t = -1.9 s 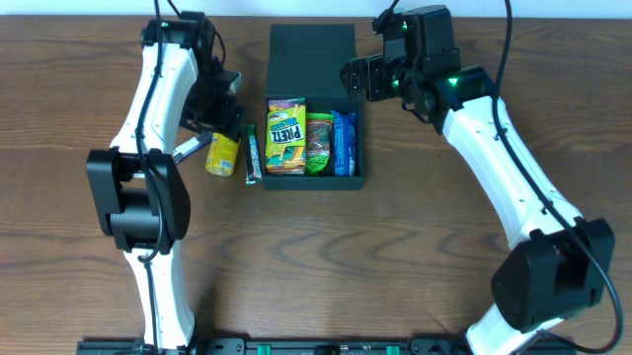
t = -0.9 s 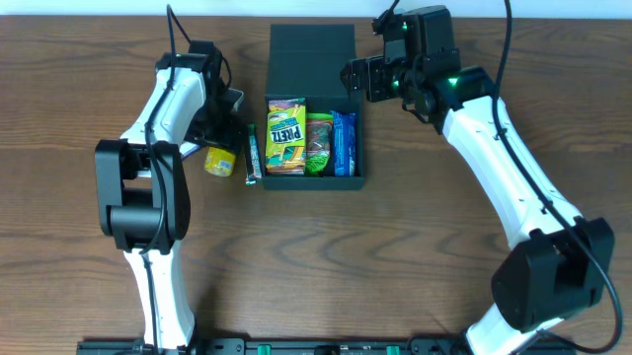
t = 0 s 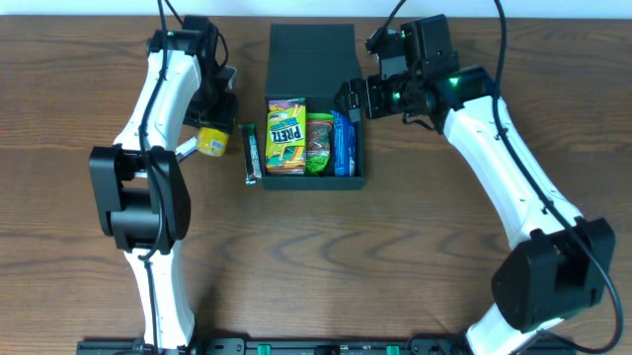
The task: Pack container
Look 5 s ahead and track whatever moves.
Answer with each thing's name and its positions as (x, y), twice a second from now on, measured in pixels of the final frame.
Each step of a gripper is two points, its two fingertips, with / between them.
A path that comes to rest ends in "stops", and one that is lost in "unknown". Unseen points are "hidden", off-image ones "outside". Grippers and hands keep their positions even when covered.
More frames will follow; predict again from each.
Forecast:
yellow candy bottle: (214, 134) (264, 127) (315, 119) (344, 128) (346, 144) (332, 152) (327, 153) (327, 153) (326, 153) (320, 153) (320, 152)
robot's left gripper: (206, 126)/(228, 131) (250, 89)/(274, 92) (308, 96)/(333, 95) (340, 120)/(363, 119) (339, 141)/(363, 139) (332, 142)/(367, 139) (325, 139)/(357, 135) (313, 137)/(342, 135) (345, 140)/(346, 140) (338, 157)/(339, 157) (335, 154)/(336, 154)
robot's right gripper: (336, 101)/(378, 93) (367, 118)/(406, 107) (388, 151)/(425, 131) (392, 152)/(429, 130) stops

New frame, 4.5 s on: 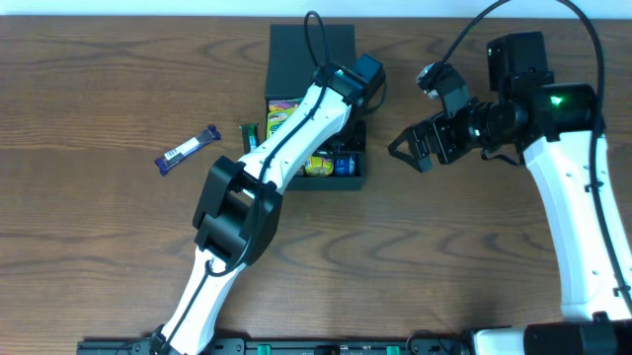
dark green snack bar: (251, 154) (251, 154) (251, 154) (251, 154) (251, 154) (252, 155) (264, 138) (276, 120) (330, 126) (354, 142) (355, 145)
robot's left gripper: (338, 157)/(339, 157) (335, 154)/(336, 154) (273, 85)/(274, 85) (175, 97)/(202, 101) (229, 137)/(251, 140) (236, 136)/(262, 135) (248, 144)/(256, 144) (244, 101)/(252, 100) (333, 107)/(342, 107) (344, 112)/(376, 113) (247, 77)/(280, 80)
robot's right gripper: (391, 149)/(428, 128) (391, 149)/(428, 128) (391, 150)/(429, 128) (392, 149)/(430, 127) (394, 149)/(432, 127) (394, 149)/(432, 127) (394, 149)/(432, 127) (394, 149)/(433, 127) (406, 146)/(446, 126) stops

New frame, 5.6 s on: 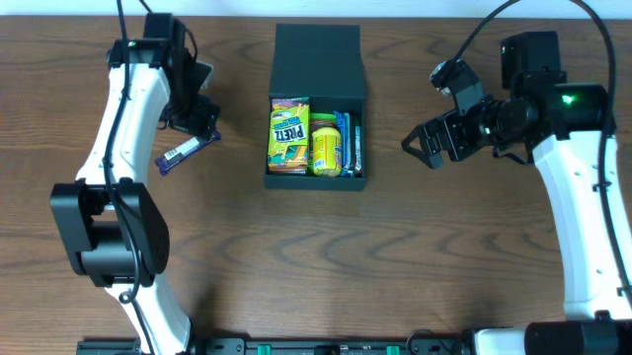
dark blue snack bar with white label: (188, 150) (188, 150) (188, 150) (185, 150) (194, 140) (245, 96) (329, 121) (344, 139) stops
robot's left gripper: (169, 117)/(209, 131) (185, 121)/(217, 145) (190, 128)/(216, 149) (197, 133)/(208, 142) (197, 127)/(203, 131) (248, 56)/(256, 57) (344, 99)/(352, 99) (336, 113)/(364, 111) (302, 71)/(302, 71) (225, 61)/(225, 60) (271, 94)/(271, 93)
robot's right gripper: (404, 145)/(444, 124) (405, 146)/(444, 125) (405, 147)/(444, 127) (405, 149)/(444, 128) (405, 148)/(445, 128) (431, 132)/(474, 118) (433, 130)/(476, 115) (433, 130)/(476, 115) (455, 106)/(458, 106) (404, 89)/(404, 89) (372, 103)/(372, 103)

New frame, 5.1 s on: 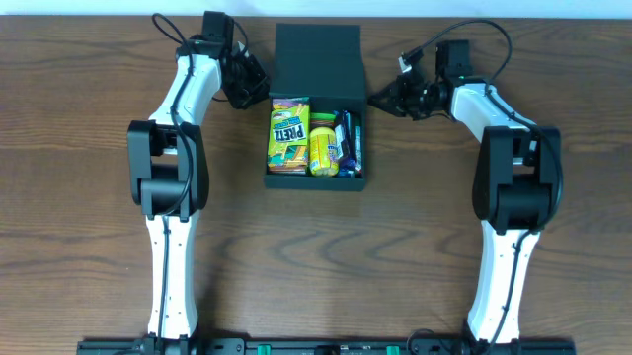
dark green box with hinged lid: (317, 108) (323, 108) (328, 93) (329, 91) (327, 110) (321, 144) stops
robot's left gripper: (274, 91)/(274, 91) (283, 85)/(284, 84) (287, 48)/(288, 48) (287, 38)/(288, 38) (283, 65)/(284, 65) (255, 60)/(255, 60) (252, 65)/(252, 65) (237, 55)/(238, 55) (238, 117)/(239, 117) (229, 224)/(247, 232) (211, 239)/(259, 255)
robot's right gripper: (371, 100)/(371, 100) (359, 92)/(359, 92) (367, 57)/(367, 57) (364, 47)/(364, 47) (363, 51)/(363, 51) (354, 53)/(354, 53) (397, 75)/(397, 75) (425, 104)/(425, 104) (451, 200)/(451, 200) (408, 240)/(431, 234) (396, 243)/(439, 235)

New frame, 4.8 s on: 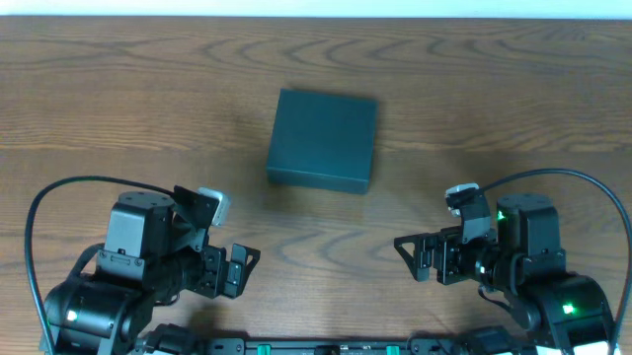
robot's left gripper: (211, 239)/(259, 255) (195, 229)/(246, 246) (168, 235)/(220, 248) (172, 231)/(222, 240) (174, 230)/(222, 235) stops
robot's right gripper: (397, 243)/(440, 235) (396, 243)/(439, 235) (396, 244)/(439, 236) (396, 244)/(439, 236) (396, 244)/(439, 236) (396, 244)/(439, 236) (427, 228)/(478, 220) (425, 244)/(473, 242) stops

